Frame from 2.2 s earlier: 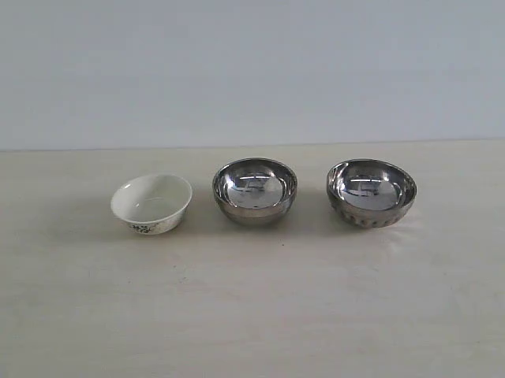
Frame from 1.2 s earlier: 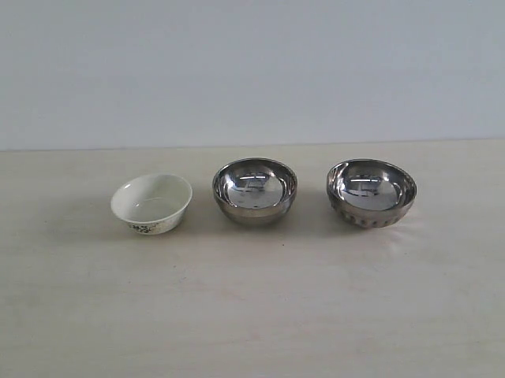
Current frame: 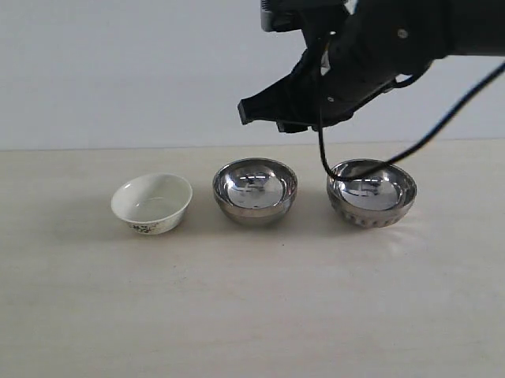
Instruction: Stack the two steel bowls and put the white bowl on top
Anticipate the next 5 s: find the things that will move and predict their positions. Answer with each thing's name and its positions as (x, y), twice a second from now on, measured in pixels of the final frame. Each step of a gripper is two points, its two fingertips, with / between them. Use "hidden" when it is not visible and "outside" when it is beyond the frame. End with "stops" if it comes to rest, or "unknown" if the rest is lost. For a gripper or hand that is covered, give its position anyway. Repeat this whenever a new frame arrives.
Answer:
smooth steel bowl: (255, 191) (255, 191) (255, 191) (253, 192) (249, 195) (248, 200) (261, 250) (262, 268) (258, 282) stops
robot's right gripper: (278, 124)/(303, 118) (282, 136)/(303, 132) (272, 169)/(290, 164) (277, 194)/(294, 189) (284, 187)/(286, 187) (281, 196)/(283, 196) (294, 248)/(297, 248) (301, 268)/(304, 268) (292, 279)/(295, 279) (279, 280)/(309, 280) (278, 254)/(307, 255)

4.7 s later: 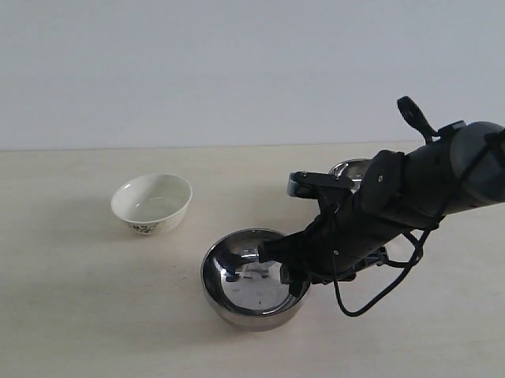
dimpled steel bowl: (371, 193) (371, 193) (371, 193) (371, 193) (370, 192) (369, 193) (368, 194) (370, 195) (375, 174) (379, 139) (382, 198)
robot's right gripper: (280, 280)/(308, 280) (324, 184)/(354, 188) (382, 155)/(411, 156) (401, 169)/(429, 169) (401, 203)/(406, 203) (401, 202)/(402, 202) (401, 203)/(402, 203) (400, 203)/(402, 203) (407, 179)/(408, 179) (414, 144)/(416, 144) (415, 204)/(417, 205)

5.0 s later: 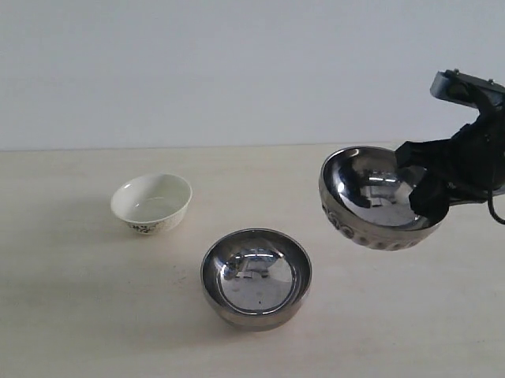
dimpled steel bowl: (382, 198) (323, 220) (291, 215) (269, 227) (260, 247) (262, 257) (263, 261) (264, 264) (265, 265) (265, 268) (265, 272)
robot's right gripper: (415, 204)/(417, 205) (359, 222)/(360, 222) (326, 217)/(328, 218) (296, 232)/(297, 232) (294, 252)/(296, 252) (295, 254)/(297, 254) (285, 257)/(307, 257) (287, 251)/(310, 250) (297, 243)/(320, 240) (310, 245)/(311, 244) (293, 251)/(322, 249)

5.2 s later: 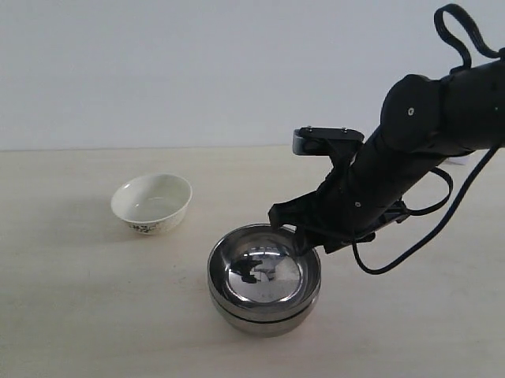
robot's right gripper: (293, 251)/(321, 249) (312, 186)/(341, 183) (374, 139)/(408, 132) (390, 138)/(426, 131) (371, 135)/(404, 127) (350, 151)/(381, 144) (299, 168)/(325, 164) (246, 169)/(269, 169) (201, 187)/(223, 186) (179, 190)/(201, 193) (160, 202)/(183, 204)

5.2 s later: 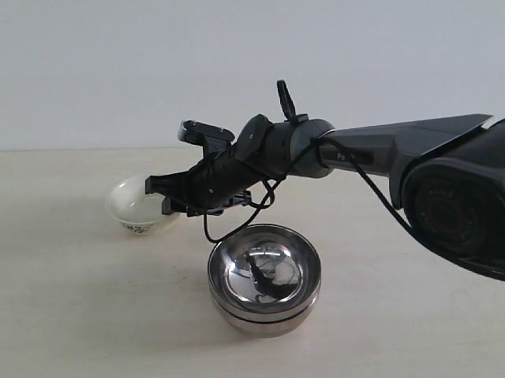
white ceramic bowl: (146, 204) (143, 202) (134, 196) (176, 188) (263, 220) (268, 237) (269, 239) (267, 246) (269, 259) (270, 268) (271, 268)
robot's right gripper: (162, 209)/(184, 211) (176, 217)/(177, 217) (159, 192)/(160, 192) (186, 178)/(187, 178) (298, 218)/(298, 218) (302, 234)/(303, 234) (303, 234)/(303, 234) (302, 236)/(305, 236) (298, 237)/(304, 237) (302, 249)/(302, 249) (300, 249)/(300, 249)

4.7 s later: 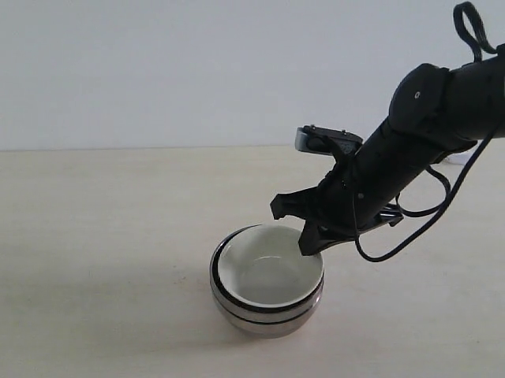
robot's right gripper: (302, 251)/(302, 251) (300, 236)/(300, 237) (304, 221)/(304, 221) (404, 197)/(404, 197) (480, 256)/(480, 256) (494, 247)/(494, 247) outside outside outside outside outside

